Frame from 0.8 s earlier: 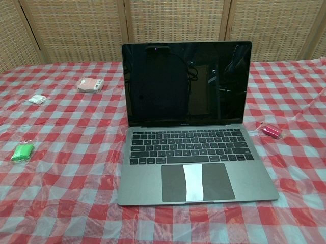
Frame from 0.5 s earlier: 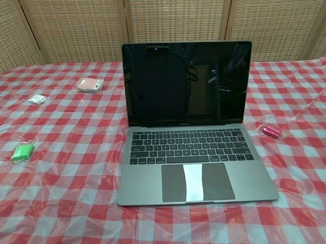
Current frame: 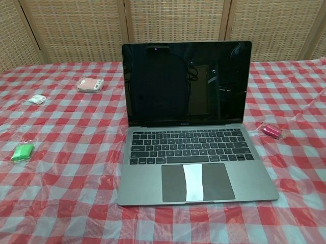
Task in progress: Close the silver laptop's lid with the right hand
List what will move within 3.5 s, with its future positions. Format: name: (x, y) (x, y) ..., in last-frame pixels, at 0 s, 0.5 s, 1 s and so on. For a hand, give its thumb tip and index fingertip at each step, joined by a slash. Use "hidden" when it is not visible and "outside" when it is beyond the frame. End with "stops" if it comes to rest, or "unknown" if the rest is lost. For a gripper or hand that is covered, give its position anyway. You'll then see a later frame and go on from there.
silver laptop: (191, 125) (191, 125) (191, 125) (191, 125) (190, 136) (188, 158) (187, 177) (187, 180)
five-fingered robot hand: outside (246, 5)/(220, 11) (223, 29)/(204, 37) (216, 33)/(202, 45) (217, 41)/(201, 58) (215, 73)/(199, 97) (214, 112)/(201, 139) (221, 147)/(212, 168)

